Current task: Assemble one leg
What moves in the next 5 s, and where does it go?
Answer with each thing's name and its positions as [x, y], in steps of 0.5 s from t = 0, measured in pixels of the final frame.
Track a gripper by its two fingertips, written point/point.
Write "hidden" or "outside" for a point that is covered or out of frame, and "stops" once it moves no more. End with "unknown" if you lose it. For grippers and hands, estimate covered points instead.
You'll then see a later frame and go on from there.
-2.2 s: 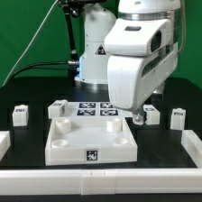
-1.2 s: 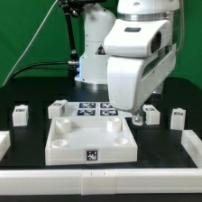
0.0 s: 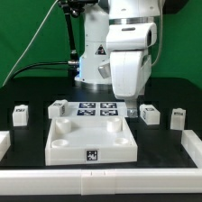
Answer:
white square tabletop: [92, 140] [92, 140] [92, 140] [92, 140] [92, 141] [92, 141] [92, 142] [111, 148] [134, 152] [150, 152] [150, 152]
robot gripper: [133, 116]/[139, 100] [130, 118]/[126, 103] [120, 118]/[114, 105] [104, 124]/[100, 111] [93, 129]/[92, 117] [92, 127]/[92, 120] [92, 125]/[92, 121] [109, 131]/[108, 127] [130, 135]/[129, 131] [144, 136]/[142, 131] [145, 138]/[141, 129]

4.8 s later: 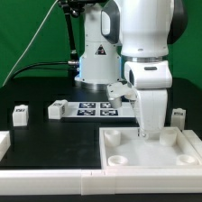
robot gripper: [144, 137]/[142, 131] [145, 140]/[140, 127] [150, 129]/[144, 115] [153, 119]/[151, 105] [153, 113]/[169, 102] [157, 108]/[186, 103] [165, 106]/[198, 105] [162, 106]/[194, 106] [159, 106]/[191, 108] [159, 109]/[191, 111] [161, 113]/[193, 115]

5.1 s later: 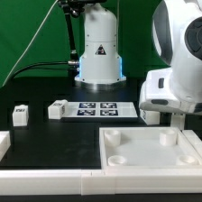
white table leg with markers: [178, 119] [178, 119] [177, 119] [176, 119] [177, 101] [178, 91] [181, 92] [181, 89] [174, 93] [160, 97] [163, 105]
robot gripper: [162, 113]/[193, 116] [159, 114]/[191, 117] [159, 117]/[190, 119] [168, 118]/[184, 119] [168, 101]/[185, 102] [169, 90]/[187, 91] [171, 89]/[191, 89] [170, 86]/[192, 85] [162, 90]/[184, 87] [148, 93]/[170, 91] [150, 101]/[174, 98]

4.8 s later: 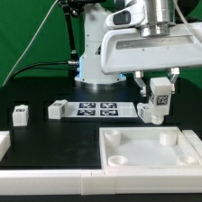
white table leg with markers: [160, 100] [167, 114] [172, 119] [181, 129] [190, 134] [193, 140] stops
robot gripper: [148, 95]/[170, 93] [154, 109]/[179, 106] [158, 114]/[184, 111] [166, 125]/[193, 121] [174, 128]/[200, 124] [178, 135]/[200, 130] [172, 135]/[200, 129] [168, 136]/[200, 129] [167, 124]/[200, 118] [165, 124]/[200, 118] [162, 124]/[200, 118]

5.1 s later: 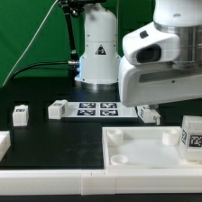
white table leg with markers: [193, 141] [192, 141] [191, 140] [190, 140] [190, 139] stops
robot gripper: [161, 124]/[200, 118] [166, 126]/[200, 122] [172, 127]/[200, 125] [177, 128]/[200, 128] [182, 124]/[200, 131] [173, 122]/[200, 132] [171, 131]/[200, 130] [172, 138]/[200, 126] [177, 137]/[200, 127] [180, 134]/[200, 130] [177, 130]/[200, 135]

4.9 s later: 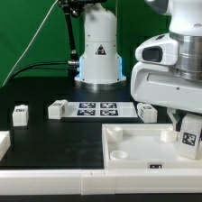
robot gripper: [179, 130]/[200, 134] [170, 128]/[200, 139] [174, 136]/[200, 131] [177, 142]/[200, 126] [183, 140]/[198, 129] [181, 137]/[200, 132] [177, 134]/[200, 136] [172, 131]/[200, 141] [171, 135]/[200, 136] [173, 142]/[200, 129] [179, 142]/[198, 131]

